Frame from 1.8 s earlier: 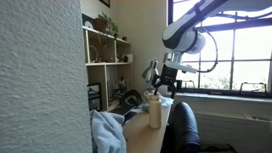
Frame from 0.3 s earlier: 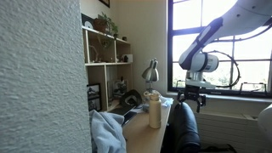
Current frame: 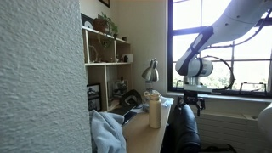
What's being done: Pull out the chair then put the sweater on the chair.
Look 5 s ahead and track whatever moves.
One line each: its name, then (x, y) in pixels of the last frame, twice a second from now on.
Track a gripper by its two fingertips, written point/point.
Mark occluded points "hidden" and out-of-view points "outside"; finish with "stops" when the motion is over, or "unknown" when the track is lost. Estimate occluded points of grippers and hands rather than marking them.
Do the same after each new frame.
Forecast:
black office chair: (183, 131) (184, 131) (187, 130) (193, 130) (204, 129) (208, 129) (210, 129) stops
gripper: (197, 116)/(182, 114) (198, 123)/(183, 122) (203, 120)/(187, 119) (210, 118)/(195, 116) (224, 114)/(208, 114) (230, 110)/(214, 110) (205, 89)/(192, 88) (168, 85)/(155, 83) (129, 100)/(115, 99) (112, 121)/(99, 125) (109, 133)/(100, 137)

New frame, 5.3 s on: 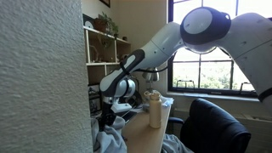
gray sweater: (108, 137) (108, 136) (108, 134) (111, 122) (114, 110) (122, 100) (147, 96) (167, 93) (183, 97) (194, 98) (199, 100)
small white ball: hidden hidden hidden hidden hidden hidden hidden hidden hidden (144, 129) (142, 123)
gripper: (105, 133)/(100, 135) (105, 131)/(103, 132) (102, 122)/(100, 122) (103, 105)/(100, 105) (104, 80)/(102, 79) (123, 59)/(121, 57) (151, 46)/(149, 43) (173, 44)/(171, 42) (190, 49)/(187, 47) (202, 48)/(199, 47) (206, 50)/(204, 49)

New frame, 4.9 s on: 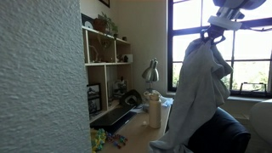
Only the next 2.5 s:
gray sweater: (200, 98) (195, 106) (187, 115) (181, 123) (181, 129) (181, 135)
small white ball: (144, 123) (137, 120) (133, 121) (130, 121) stops
gripper: (206, 49)/(203, 48) (196, 63)/(193, 62) (180, 84)/(177, 83) (185, 103)/(182, 103) (189, 113)/(179, 110) (185, 93)/(172, 90)

